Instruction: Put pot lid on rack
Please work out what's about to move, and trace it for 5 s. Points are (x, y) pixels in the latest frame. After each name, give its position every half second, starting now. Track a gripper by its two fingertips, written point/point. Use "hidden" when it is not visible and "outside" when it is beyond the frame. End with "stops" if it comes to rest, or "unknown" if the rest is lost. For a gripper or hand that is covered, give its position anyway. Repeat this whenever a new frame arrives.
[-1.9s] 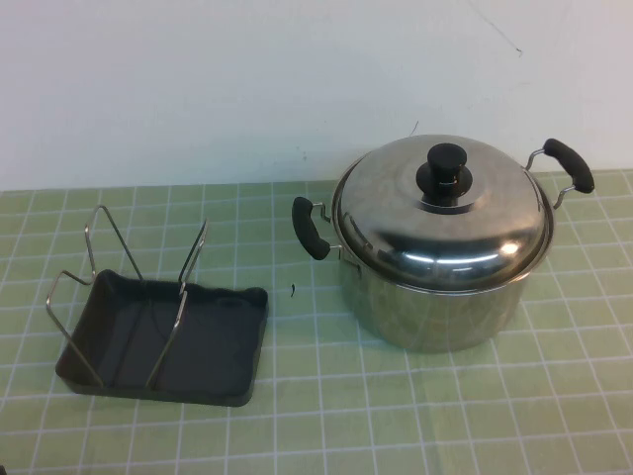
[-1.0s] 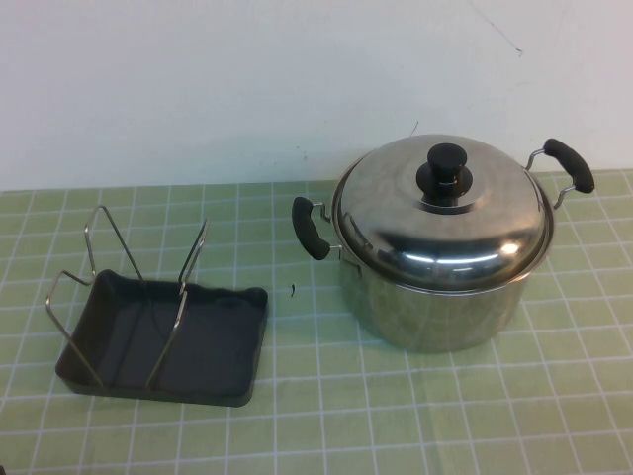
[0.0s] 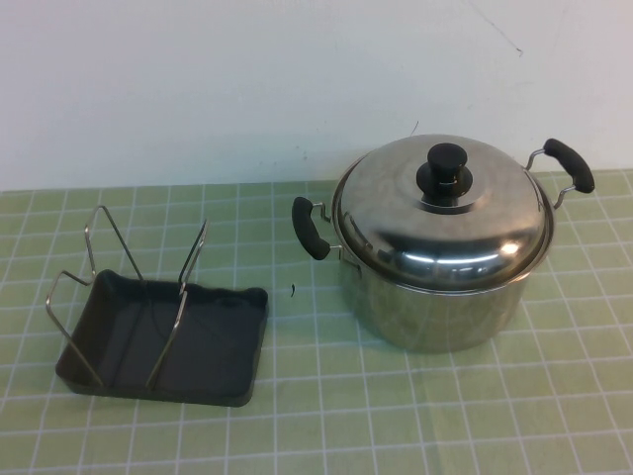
steel pot lid with black knob: (442, 212) (442, 212) (442, 212) (442, 212) (442, 211) (442, 208) (463, 89) (203, 260) (104, 356) (71, 327) (47, 163)
robot's left gripper: outside outside outside outside outside outside outside (46, 379)/outside (10, 383)/outside outside outside
robot's right gripper: outside outside outside (444, 118)/(489, 71) (424, 180)/(460, 143) (426, 167)/(449, 145) (466, 35)/(496, 0) (225, 214)/(244, 136) (116, 348)/(133, 259) (119, 304)/(144, 189) (291, 5)/outside

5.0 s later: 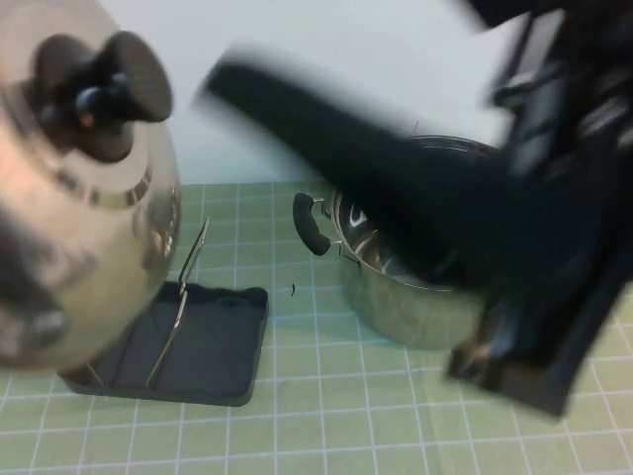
steel pot lid with black knob: (47, 163) (118, 99) (63, 117) (84, 194) (110, 212) (118, 250) (129, 269) (124, 278) (130, 278) stops
robot's left gripper: outside (169, 56)/(176, 54) (89, 86)/(95, 84) (109, 180)/(116, 178) (141, 216)/(148, 217) (148, 249)/(155, 251) (163, 261)/(170, 262) (139, 250)/(179, 260) (36, 80)/(70, 93) outside outside
robot's right gripper: (291, 5)/outside outside outside outside outside outside outside outside outside outside outside

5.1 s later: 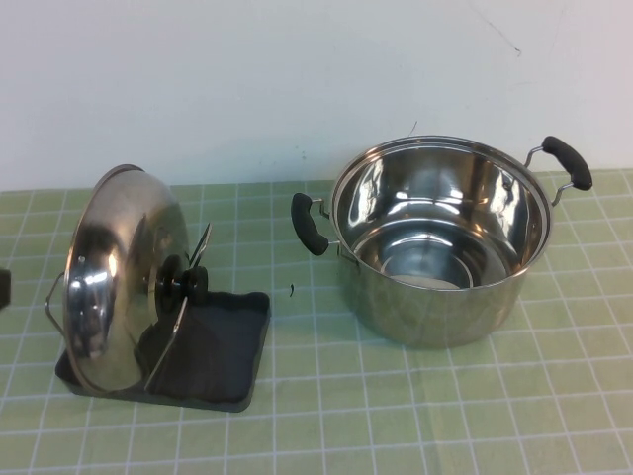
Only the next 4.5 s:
robot's left gripper: outside (54, 379)/(55, 379) (54, 375)/(55, 375) (24, 461)/(25, 461) outside outside outside stops

